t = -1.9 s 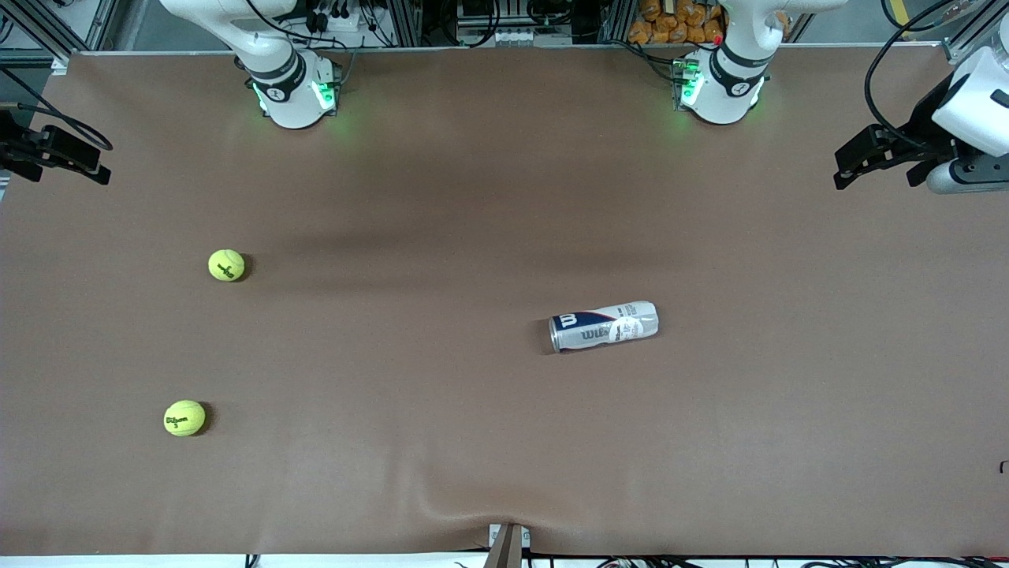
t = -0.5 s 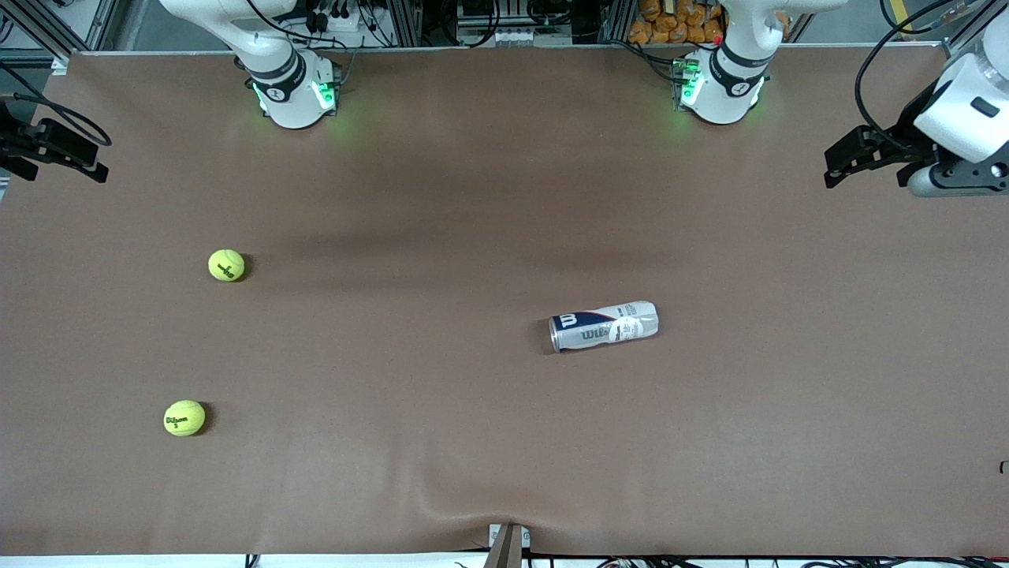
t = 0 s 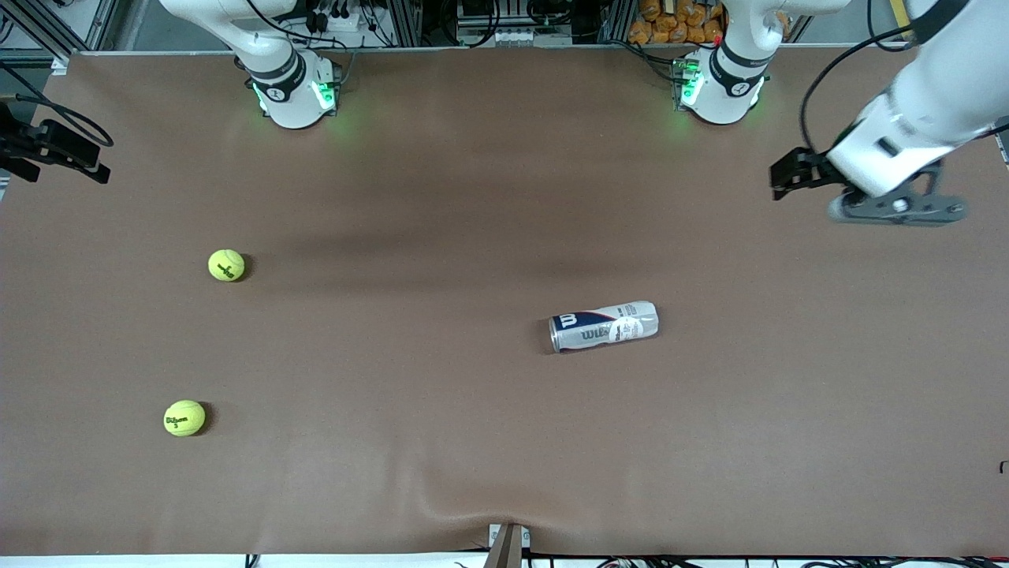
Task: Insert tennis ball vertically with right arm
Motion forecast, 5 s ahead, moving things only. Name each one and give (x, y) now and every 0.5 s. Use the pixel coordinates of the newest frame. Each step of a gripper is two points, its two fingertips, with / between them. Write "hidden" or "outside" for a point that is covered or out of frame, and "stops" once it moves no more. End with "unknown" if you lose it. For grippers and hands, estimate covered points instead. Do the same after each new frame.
robot's left gripper: (779, 195)/(843, 197) (699, 214)/(757, 224) (643, 224)/(695, 240) (621, 234)/(665, 255) (614, 255)/(651, 282) (619, 275)/(646, 310) (625, 283)/(646, 321) (628, 289)/(641, 329) (627, 290)/(636, 330) stops
robot's right gripper: (42, 177)/(106, 178) (48, 179)/(111, 184) (54, 181)/(115, 187) (53, 183)/(114, 189) (54, 185)/(115, 191) (61, 193)/(122, 199) (74, 216)/(133, 222) (87, 217)/(146, 221) (89, 219)/(148, 223) (97, 229)/(155, 234) (99, 239)/(156, 244)

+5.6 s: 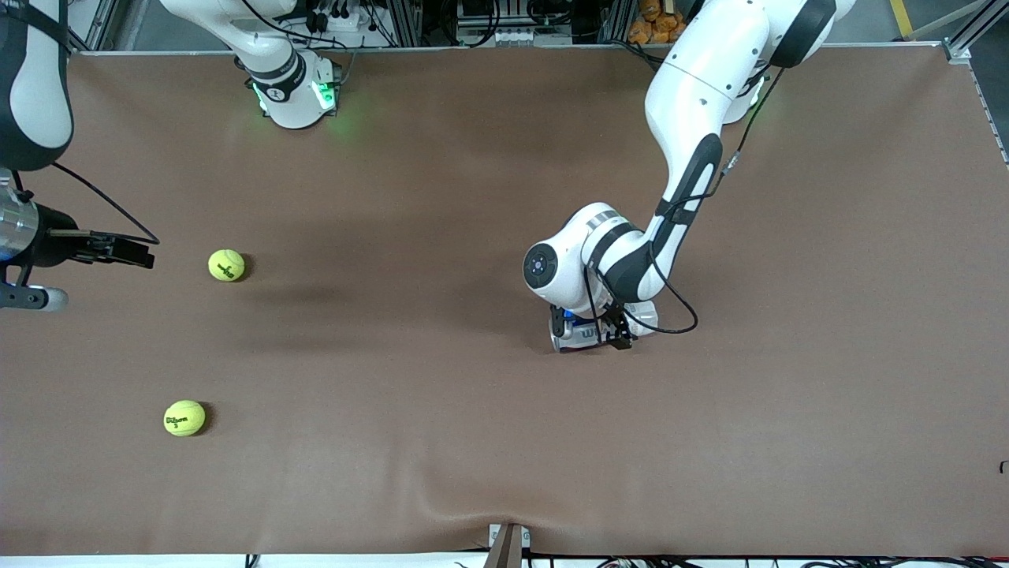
white tennis ball can: (604, 327) (604, 327) (604, 327) (604, 329) (603, 330) (602, 331) (602, 332) (602, 334) (599, 334) (592, 334) (557, 339)
robot's left gripper: (628, 297)/(633, 337) (629, 301)/(634, 340) (630, 302)/(635, 342) (632, 305)/(635, 342) (630, 308)/(634, 344) (630, 310)/(634, 345) (630, 311)/(634, 345) (631, 313)/(635, 346) (631, 314)/(635, 346) (628, 312)/(632, 346) (590, 314)/(596, 347)
robot's right gripper: (95, 257)/(150, 262) (119, 255)/(171, 258) (155, 253)/(201, 255) (175, 258)/(217, 254) (191, 266)/(230, 254) (196, 271)/(232, 257) (203, 270)/(239, 256) stops

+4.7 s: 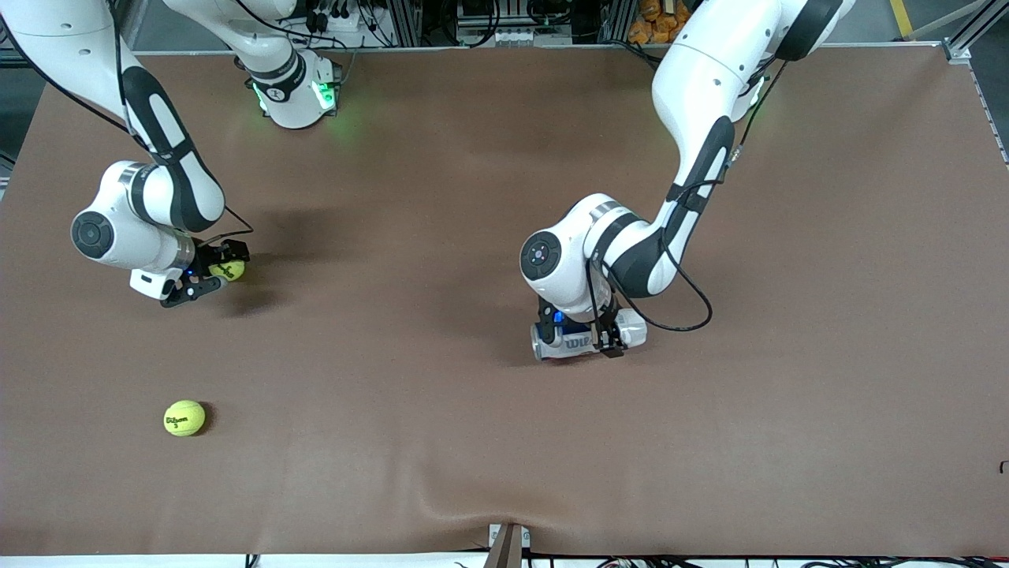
yellow tennis ball: (225, 265) (223, 267) (220, 269) (197, 275) (155, 284) (148, 287) (197, 280) (256, 272) (298, 273) (333, 280) (351, 295)
white tennis ball can: (590, 334) (534, 342) (478, 350) (439, 345) (413, 330) (424, 331) (427, 327) (429, 322) stops
robot's left gripper: (617, 313)/(622, 347) (563, 316)/(571, 351) (499, 337)/(512, 370) (441, 333)/(459, 366) (411, 328)/(433, 360) (414, 337)/(438, 366) (418, 333)/(441, 359) (421, 325)/(442, 350) stops
robot's right gripper: (209, 271)/(244, 256) (211, 270)/(243, 257) (216, 269)/(240, 259) (181, 283)/(208, 271) (144, 291)/(175, 279) (135, 293)/(170, 282) (176, 284)/(213, 278) (242, 271)/(277, 273) (288, 267)/(320, 274) (331, 272)/(361, 283) (338, 287)/(368, 299)

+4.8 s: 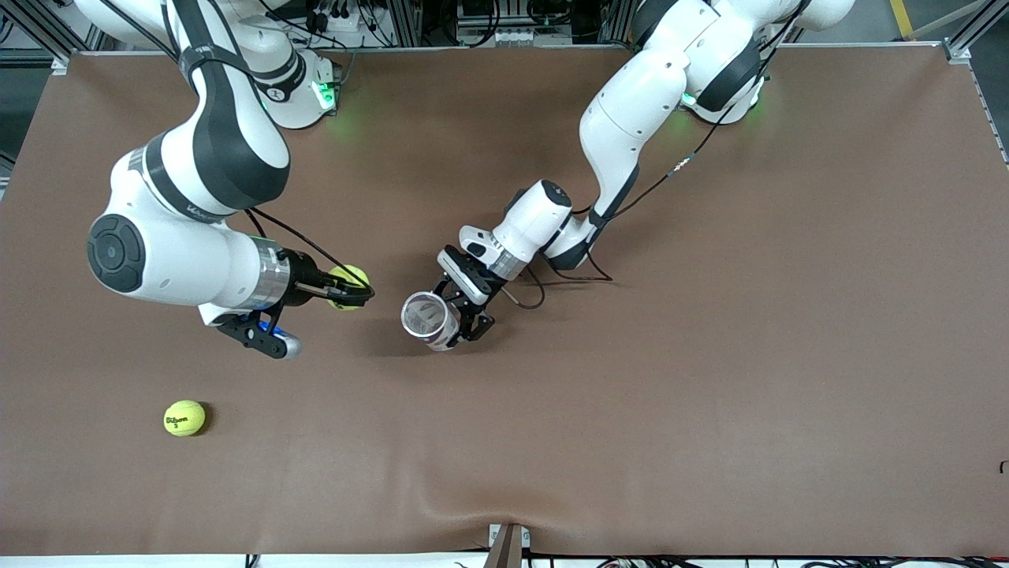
yellow tennis ball: (348, 287) (355, 305) (379, 305) (405, 294) (411, 297) (419, 300) (423, 305) (426, 311) stops
robot's right gripper: (337, 280)/(367, 292) (345, 299)/(374, 312) (372, 298)/(399, 313) (396, 287)/(424, 301) (399, 291)/(427, 306) (409, 290)/(437, 305) (400, 290)/(439, 311) (351, 312)/(390, 334) (245, 337)/(287, 352) (194, 381)/(239, 384) (153, 431)/(203, 420)

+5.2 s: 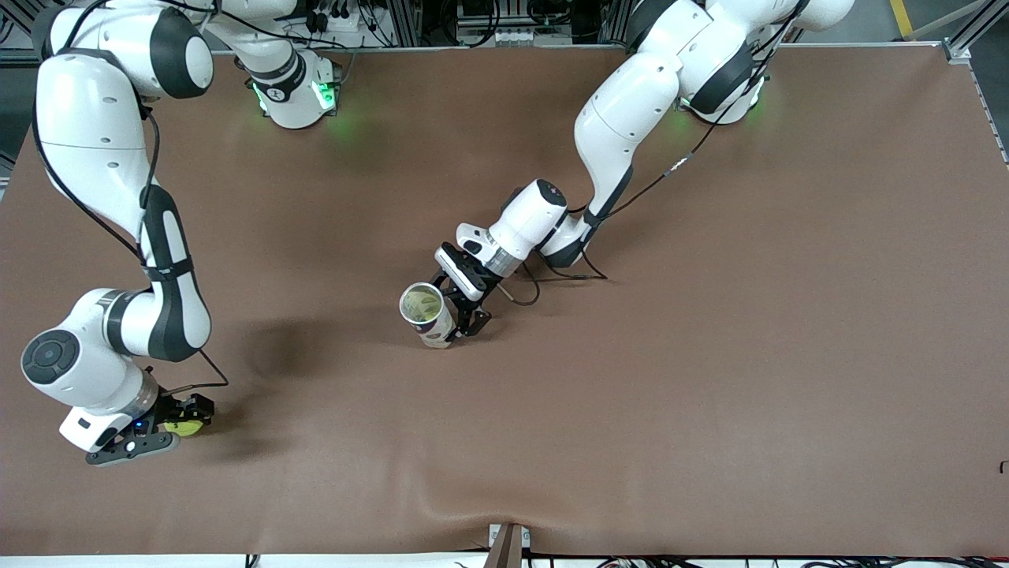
yellow tennis ball: (184, 418) (181, 418) (180, 418) (200, 411) (251, 387) (351, 340) (407, 310) (416, 305) (419, 307) (422, 310) (429, 316)
robot's right gripper: (156, 433)/(204, 421) (145, 432)/(193, 421) (164, 429)/(197, 421) (183, 430)/(214, 422) (236, 397)/(271, 392) (341, 345)/(375, 349) (398, 307)/(431, 315) (393, 297)/(426, 306) (406, 299)/(438, 307) (397, 303)/(444, 316) (314, 319)/(365, 330)

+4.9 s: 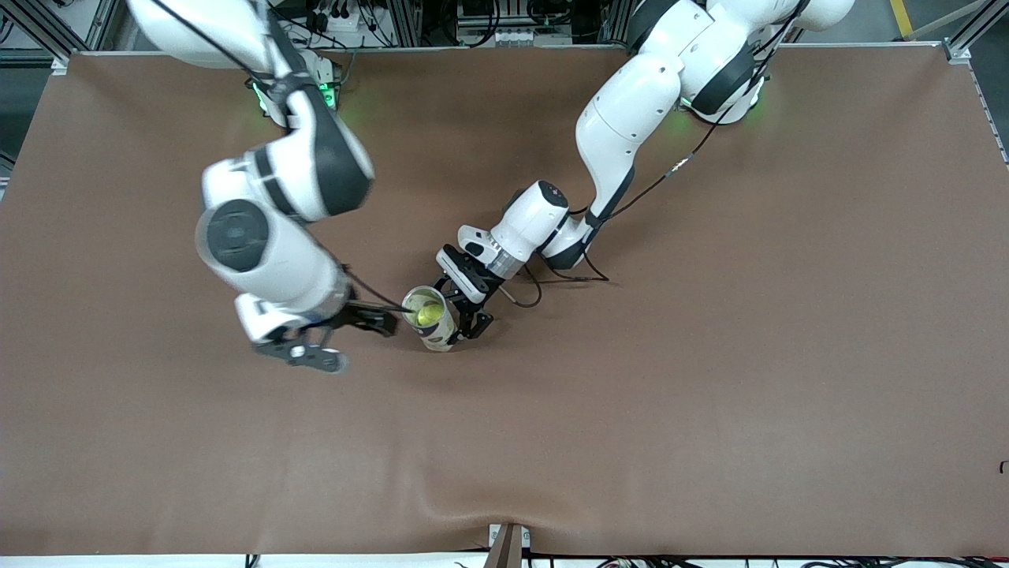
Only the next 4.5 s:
robot's left gripper: (425, 316)/(448, 344) (425, 316)/(448, 344) (426, 317)/(450, 346) (427, 316)/(452, 347) (428, 311)/(455, 341) (437, 306)/(464, 336) (462, 303)/(491, 332) (498, 307)/(530, 334) (564, 327)/(601, 351) (641, 334)/(683, 356)
robot's right gripper: (333, 319)/(382, 331) (204, 333)/(256, 336) (131, 299)/(184, 296) (67, 233)/(131, 228) (78, 213)/(143, 211) (71, 208)/(136, 207) (39, 195)/(107, 191) (35, 200)/(103, 199) (46, 206)/(112, 207) (50, 206)/(114, 207)

